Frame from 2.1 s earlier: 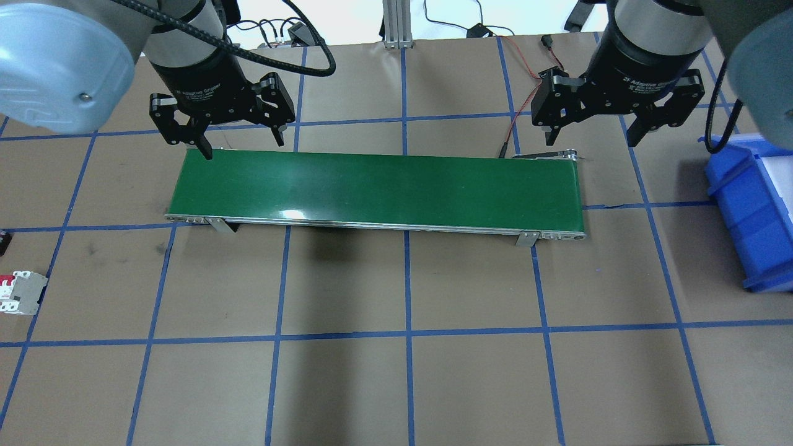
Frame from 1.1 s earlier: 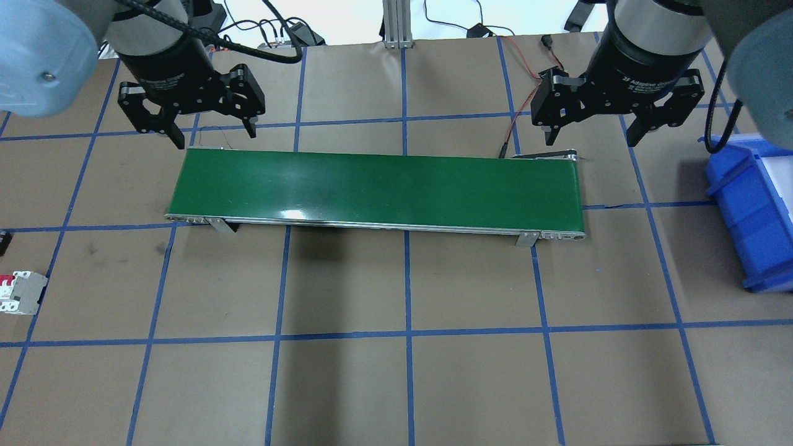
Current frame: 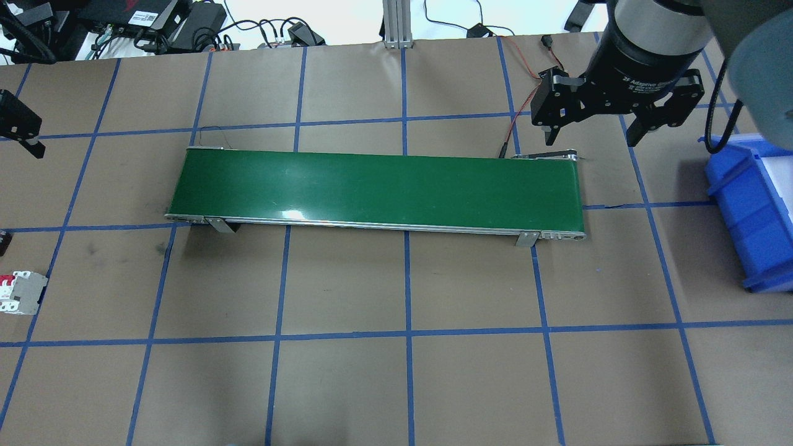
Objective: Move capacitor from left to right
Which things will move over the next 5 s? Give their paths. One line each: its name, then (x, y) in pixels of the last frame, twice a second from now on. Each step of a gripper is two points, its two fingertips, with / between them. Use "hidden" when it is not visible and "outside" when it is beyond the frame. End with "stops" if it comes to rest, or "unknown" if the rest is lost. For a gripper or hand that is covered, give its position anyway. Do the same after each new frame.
black capacitor: (2, 243) (2, 243) (2, 243) (2, 243) (2, 243) (2, 243) (2, 243) (2, 243) (2, 243) hidden (0, 170)
robot's left gripper: outside/(39, 156) outside outside outside outside/(4, 234) outside/(8, 240) outside/(11, 241) outside/(13, 248) outside/(2, 249) outside outside

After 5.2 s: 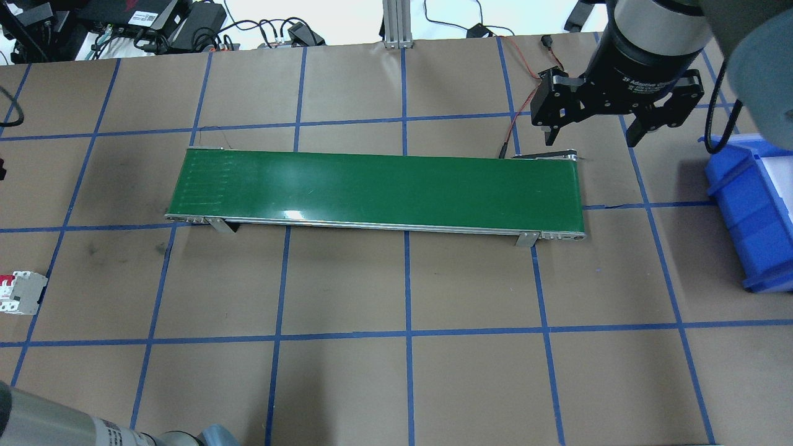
black capacitor: (0, 170) (104, 145) (186, 147) (216, 161) (226, 168) (237, 170) (266, 174) (279, 175) (303, 174) (325, 173) (345, 174)
robot's left gripper: outside (106, 146)/(123, 145) (187, 148)/(204, 149) (212, 170)/(228, 171) (221, 173)/(236, 174) (232, 171)/(250, 170) (238, 172)/(282, 165) (211, 165)/(266, 160) (189, 163)/(251, 159) (187, 159)/(250, 155) (185, 152)/(248, 148)
robot's right gripper: (552, 136)/(629, 137) (553, 136)/(629, 137) (553, 136)/(629, 137) (553, 136)/(629, 137) (553, 137)/(629, 137) (552, 137)/(629, 137) (551, 131)/(627, 132) (531, 121)/(594, 122) (507, 147)/(558, 149) (505, 161)/(551, 166) (498, 160)/(543, 168)

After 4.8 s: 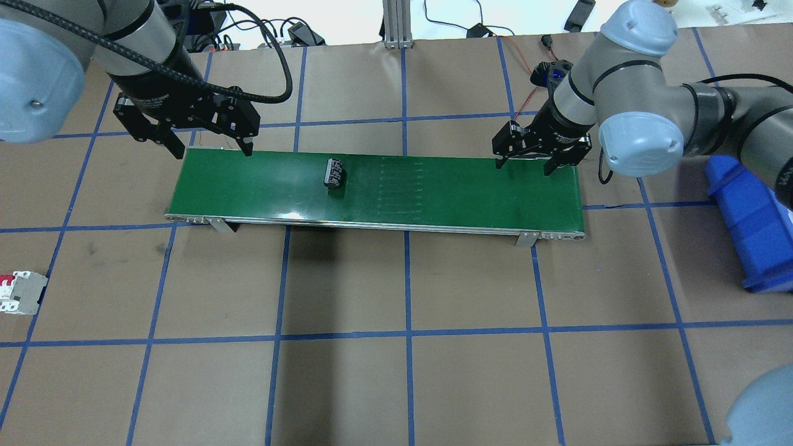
black capacitor: (335, 173) (355, 175) (373, 175) (391, 176) (414, 176) (437, 177) (456, 177) (470, 178) (502, 178) (524, 177) (600, 162)
robot's right gripper: (503, 162)/(549, 168) (497, 161)/(541, 170) (495, 165)/(538, 172) (494, 170)/(537, 176) (487, 168)/(530, 173) (478, 168)/(518, 173) (469, 166)/(513, 175) (477, 169)/(522, 176) (488, 173)/(530, 177) (514, 183)/(535, 184) (589, 163)/(607, 163)

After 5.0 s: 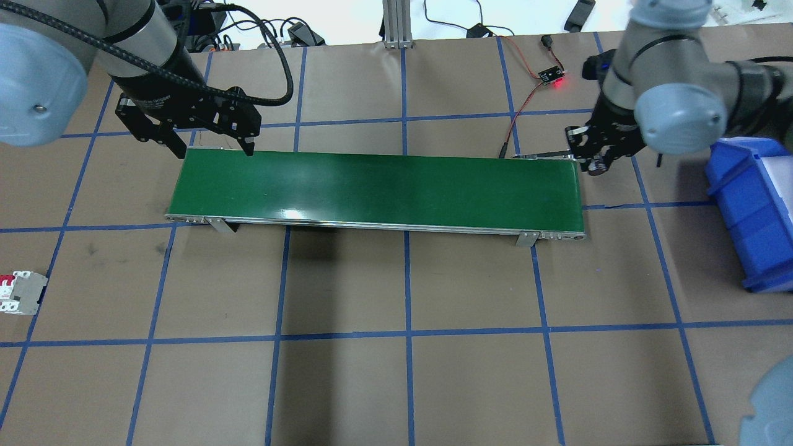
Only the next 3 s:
black capacitor: (598, 162) (734, 151) hidden (789, 198) stops
robot's right gripper: (587, 164)/(606, 163) (769, 156)/(788, 150) outside outside (771, 148)/outside (624, 134)/(684, 123) (524, 153)/(587, 146)

